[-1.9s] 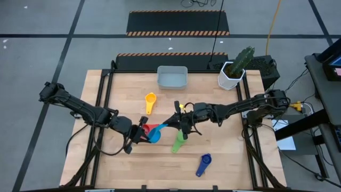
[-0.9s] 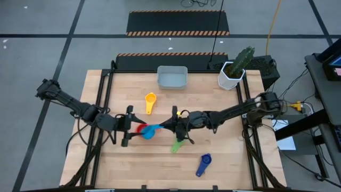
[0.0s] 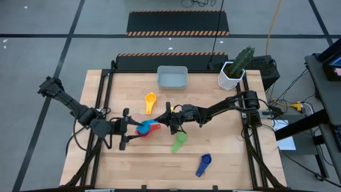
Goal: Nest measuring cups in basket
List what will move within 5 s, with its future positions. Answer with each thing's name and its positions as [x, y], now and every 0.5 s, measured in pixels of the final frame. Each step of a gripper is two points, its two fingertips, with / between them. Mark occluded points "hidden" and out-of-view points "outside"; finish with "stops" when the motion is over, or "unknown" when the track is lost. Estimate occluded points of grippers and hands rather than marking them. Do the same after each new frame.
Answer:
robot's right gripper: [154, 121]/[154, 121] [154, 121]/[154, 121] [153, 122]/[153, 122] [153, 122]/[153, 122] [153, 122]/[153, 121] [154, 124]/[154, 121] [155, 123]/[153, 119] [149, 127]/[147, 123] [147, 126]/[147, 126] [145, 126]/[145, 126] [144, 128]/[144, 128]

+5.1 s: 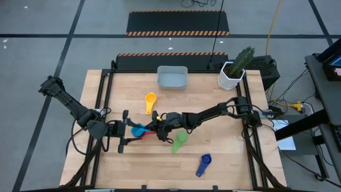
robot's left gripper: [144, 128]/[143, 139] [144, 129]/[142, 139] [144, 129]/[142, 139] [144, 128]/[143, 139] [145, 126]/[144, 136] [146, 116]/[147, 126] [152, 112]/[153, 121] [151, 107]/[154, 114] [145, 104]/[150, 110] [145, 106]/[151, 111] [158, 110]/[162, 116]
robot's right gripper: [144, 128]/[144, 128] [149, 129]/[147, 126] [154, 130]/[151, 125] [160, 129]/[158, 123] [162, 125]/[160, 119] [175, 115]/[176, 109] [183, 117]/[183, 111] [185, 117]/[186, 111] [184, 122]/[186, 117] [183, 126]/[184, 120] [182, 120]/[184, 114]

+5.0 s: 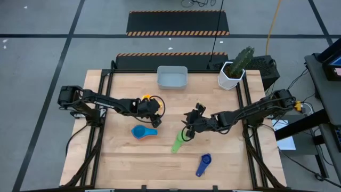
yellow measuring cup: [150, 102] [151, 101] [152, 101] [152, 101] [152, 101] [152, 101] [152, 103] [151, 107] [149, 112] [145, 119] [142, 125]
robot's left gripper: [158, 110]/[162, 116] [140, 91]/[145, 97] [140, 90]/[144, 96] [142, 90]/[146, 96] [143, 93]/[147, 98] [145, 94]/[148, 99] [144, 92]/[148, 98] [144, 95]/[147, 101] [144, 94]/[147, 100] [140, 92]/[143, 99] [140, 93]/[143, 99]
robot's right gripper: [182, 120]/[184, 114] [168, 110]/[170, 104] [160, 106]/[162, 99] [160, 107]/[162, 99] [159, 106]/[160, 99] [160, 105]/[161, 102] [160, 106]/[161, 103] [159, 112]/[160, 108] [160, 114]/[160, 110] [155, 123]/[155, 119] [153, 129]/[153, 125]

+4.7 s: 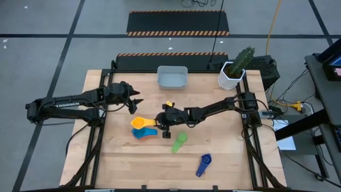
yellow measuring cup: [142, 123] [142, 127] [142, 130] stops
green measuring cup: [180, 141] [180, 141] [180, 141] [180, 141] [180, 141] [180, 141] [180, 141] [180, 141] [180, 141] [181, 135] [181, 134]
robot's left gripper: [140, 93]/[143, 100] [140, 93]/[143, 99] [140, 93]/[143, 100] [140, 93]/[143, 100] [143, 94]/[145, 101] [147, 104]/[149, 112] [150, 114]/[151, 121] [150, 115]/[152, 123] [150, 113]/[152, 121] [151, 109]/[154, 117] [154, 106]/[156, 114]
robot's right gripper: [154, 126]/[154, 122] [153, 130]/[153, 126] [154, 132]/[154, 128] [154, 135]/[154, 129] [162, 138]/[161, 131] [170, 153]/[169, 145] [173, 157]/[173, 149] [172, 154]/[173, 147] [173, 149]/[174, 143] [173, 143]/[173, 143] [173, 139]/[173, 139]

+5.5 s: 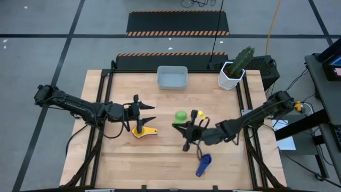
green measuring cup: [181, 120] [180, 113] [179, 108] [177, 108] [176, 108] [176, 107] [175, 106] [174, 105] [167, 107] [153, 110] [142, 117]
robot's left gripper: [155, 108]/[156, 117] [161, 109]/[163, 118] [162, 104]/[164, 112] [168, 105]/[171, 115] [170, 102]/[173, 112] [171, 101]/[174, 110] [171, 97]/[174, 106] [174, 100]/[175, 100] [172, 101]/[172, 101] [151, 101]/[151, 101] [142, 114]/[142, 114]
robot's right gripper: [173, 125]/[173, 125] [172, 118]/[172, 118] [181, 114]/[181, 114] [182, 116]/[182, 116] [181, 115]/[181, 115] [180, 113]/[180, 113] [179, 112]/[179, 112] [178, 112]/[178, 112] [176, 115]/[177, 113] [182, 111]/[184, 105] [183, 115]/[185, 109]

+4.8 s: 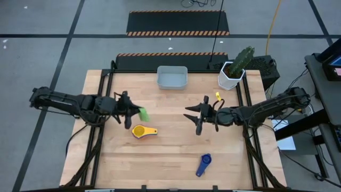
green measuring cup: [143, 114] [140, 121] [142, 127] [144, 131] stops
dark blue measuring cup: [204, 164] [204, 164] [204, 164] [204, 164] [204, 164] [204, 164] [204, 164] [204, 164] [204, 164] [205, 163] [204, 156]
robot's left gripper: [144, 108]/[145, 109] [138, 115]/[138, 115] [136, 123]/[136, 123] [137, 125]/[137, 125] [137, 125]/[137, 126] [136, 123]/[138, 126] [149, 117]/[150, 121] [157, 130]/[157, 135] [163, 146]/[162, 154] [166, 147]/[166, 155] [168, 145]/[167, 153]
robot's right gripper: [184, 113]/[185, 108] [183, 116]/[185, 110] [184, 116]/[186, 111] [189, 121]/[190, 115] [190, 122]/[190, 116] [190, 122]/[190, 116] [189, 122]/[189, 116] [187, 140]/[188, 135] [200, 159]/[200, 154] [204, 166]/[205, 161] [206, 153]/[207, 148]

